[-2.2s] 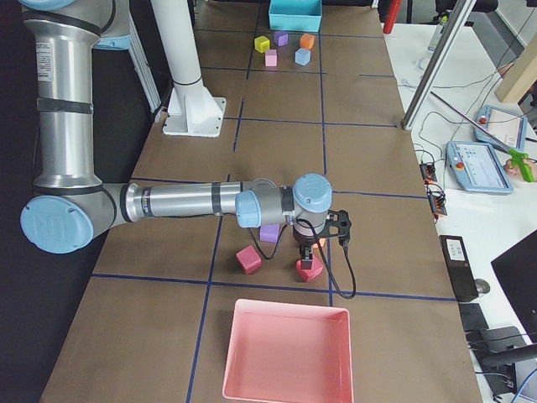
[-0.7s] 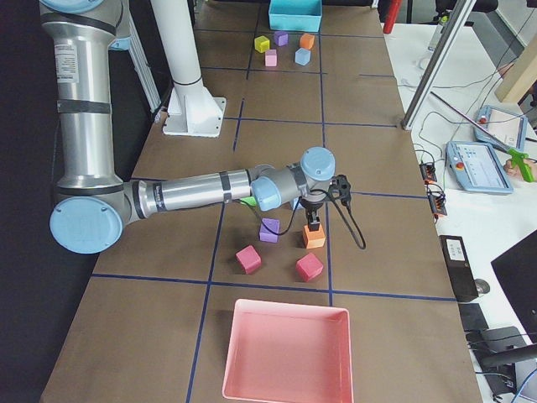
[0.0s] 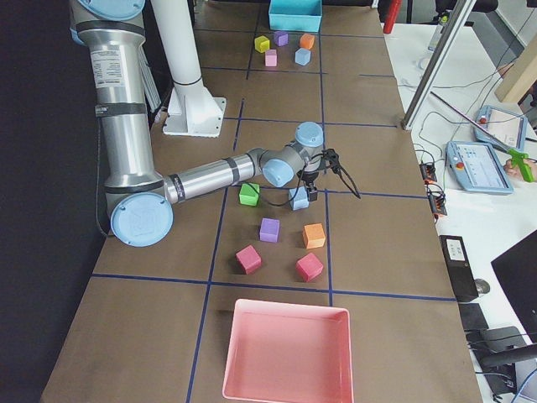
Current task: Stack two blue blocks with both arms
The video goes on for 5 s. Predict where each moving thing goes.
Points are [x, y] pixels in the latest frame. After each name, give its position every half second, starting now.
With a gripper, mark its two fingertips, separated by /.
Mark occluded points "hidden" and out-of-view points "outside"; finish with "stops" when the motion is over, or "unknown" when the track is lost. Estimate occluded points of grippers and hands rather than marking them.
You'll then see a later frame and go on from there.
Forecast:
light blue block: [299, 198] [301, 185] [304, 172] [306, 160] [304, 146] [301, 133] [298, 120] stops
robot's left gripper: outside outside outside outside outside outside outside outside outside [306, 13]/[302, 16] [308, 36]/[300, 41]
robot's right gripper: [303, 180]/[310, 199] [298, 186]/[304, 205] [296, 192]/[302, 208] [304, 161]/[307, 171] [304, 114]/[302, 124] [303, 111]/[300, 119] [300, 115]/[298, 122] [299, 116]/[297, 124] [299, 101]/[297, 115] [296, 90]/[293, 108] [297, 106]/[295, 124]

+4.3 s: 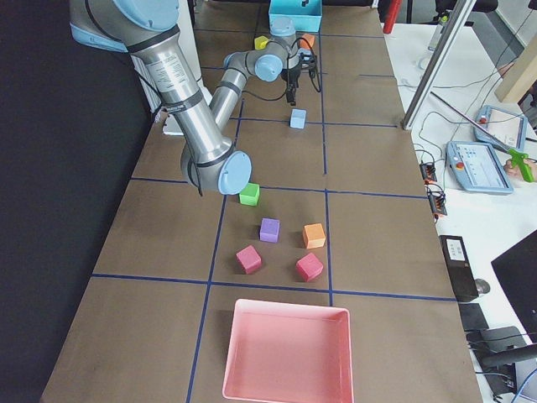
light blue block: [303, 56] [303, 56] [303, 56] [303, 56] [303, 56] [305, 59] [308, 63] [310, 68] hidden hidden hidden
robot's left gripper: [306, 2]/[303, 5] [307, 30]/[300, 35] [309, 41]/[301, 47] [308, 46]/[299, 52] [304, 50]/[296, 56] [304, 54]/[295, 60] [304, 57]/[299, 61] [309, 69]/[306, 74] [297, 88]/[295, 95] [294, 102]/[292, 109] [295, 106]/[293, 114]
robot's right gripper: [296, 89]/[294, 105] [297, 102]/[294, 120] [298, 110]/[295, 128] [298, 113]/[296, 131] [298, 114]/[296, 132] [298, 115]/[295, 133] [298, 116]/[295, 133] [303, 127]/[302, 145] [305, 146]/[306, 165] [304, 153]/[305, 172] [304, 154]/[304, 173]

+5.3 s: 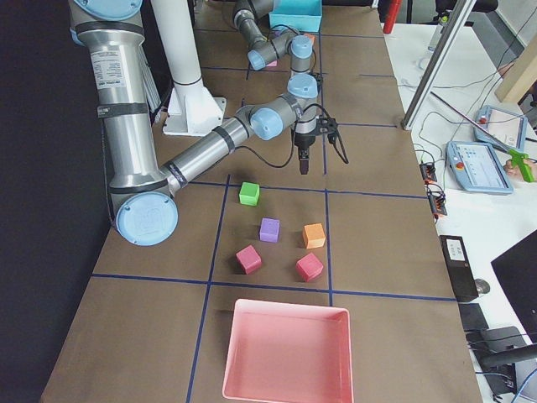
robot's left gripper: [296, 107]/[293, 114] [296, 107]/[294, 115] [297, 109]/[294, 116] [297, 109]/[294, 116] [300, 105]/[297, 116] [315, 88]/[312, 99] [316, 55]/[310, 64] [317, 17]/[309, 24] outside outside outside
robot's right gripper: [304, 154]/[304, 173] [304, 154]/[304, 174] [305, 156]/[306, 176] [305, 157]/[306, 177] [305, 158]/[306, 177] [304, 159]/[305, 179] [307, 165]/[309, 186] [315, 200]/[320, 225] [313, 229]/[320, 257] [311, 232]/[319, 260] [311, 235]/[318, 263]

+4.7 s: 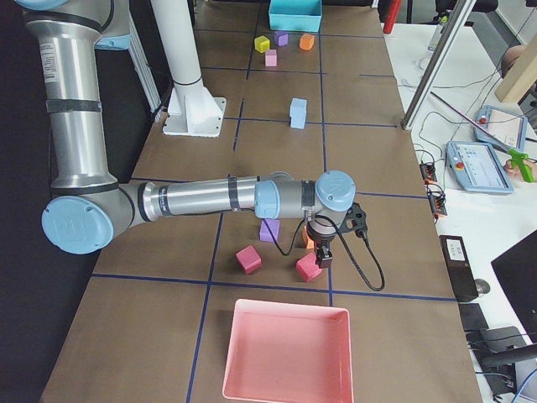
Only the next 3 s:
robot's right gripper: [311, 233]/[319, 262] [312, 234]/[319, 262] [315, 237]/[322, 265] [320, 235]/[327, 263] [326, 230]/[333, 257] stops

